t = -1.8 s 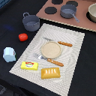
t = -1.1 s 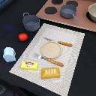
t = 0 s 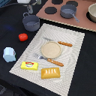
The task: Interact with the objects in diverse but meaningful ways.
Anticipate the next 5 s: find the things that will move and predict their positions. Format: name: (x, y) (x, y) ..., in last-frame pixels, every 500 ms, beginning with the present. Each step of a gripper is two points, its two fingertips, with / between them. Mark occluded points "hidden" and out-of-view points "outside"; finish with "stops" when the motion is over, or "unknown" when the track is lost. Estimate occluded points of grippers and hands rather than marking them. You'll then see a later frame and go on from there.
gripper: (34, 6)/(37, 4) (31, 15)/(33, 12) (29, 25)/(31, 22) (25, 32)/(26, 29) (22, 34)/(22, 30) (21, 33)/(21, 29) (24, 33)/(24, 30) (25, 38)/(25, 34) (25, 40)/(25, 37) (25, 41)/(25, 38) (25, 42)/(25, 39)

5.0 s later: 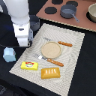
red toy tomato: hidden hidden (30, 32) (37, 34) hidden (49, 45) hidden hidden hidden hidden (54, 45)
gripper: (25, 42)/(25, 39) (27, 41)/(27, 38) (33, 34)/(33, 31) (40, 36)/(39, 33) (46, 41)/(46, 38) (50, 46)/(51, 42) (53, 49)/(55, 46) (54, 49)/(56, 46) (56, 45)/(58, 41) (51, 46)/(53, 43) (38, 58)/(42, 54)

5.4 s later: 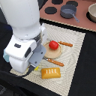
yellow butter box: (30, 66) (30, 66) (30, 66) hidden hidden hidden hidden hidden (43, 52) (47, 42) (54, 27)
gripper: (34, 61)/(37, 57) (36, 61)/(36, 56) (35, 63)/(34, 58) (33, 65)/(33, 60) (30, 68)/(30, 63) (30, 70)/(30, 65) (29, 70)/(29, 65) (32, 71)/(32, 65) (41, 59)/(40, 54) (48, 42)/(47, 37) (55, 27)/(53, 23)

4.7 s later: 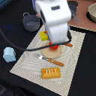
yellow butter box: (50, 35) (57, 21) (62, 15) (65, 15) (64, 23) (62, 28) (60, 32) (60, 34) stops
gripper: (51, 36)/(49, 31) (59, 23)/(56, 19) (66, 14)/(63, 11) (68, 14)/(64, 11) (66, 24)/(63, 22) (64, 28)/(61, 26) (63, 33)/(60, 30) (62, 34)/(59, 31) (63, 33)/(60, 30) (69, 31)/(66, 28) (72, 32)/(69, 29)

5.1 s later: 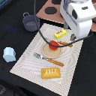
gripper: (71, 34)/(69, 30) (68, 46)/(67, 41) (66, 59)/(65, 54) (60, 66)/(59, 61) (55, 71)/(55, 65) (50, 74)/(51, 69) (49, 75)/(50, 70) (50, 75)/(50, 70) (49, 77)/(49, 71) (50, 77)/(50, 71) (50, 73)/(51, 67)

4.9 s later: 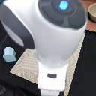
toy bread loaf: hidden hidden hidden (46, 50) (44, 46) (43, 43) (42, 43) (41, 47) (40, 51) hidden hidden
gripper: (50, 75)/(50, 68) (49, 65)/(49, 58) (47, 57)/(47, 50) (46, 52)/(46, 45) (44, 48)/(44, 41) (42, 44)/(42, 38) (41, 45)/(41, 39) (41, 50)/(41, 44) (40, 53)/(39, 48) (38, 56)/(38, 50) (35, 57)/(35, 52)

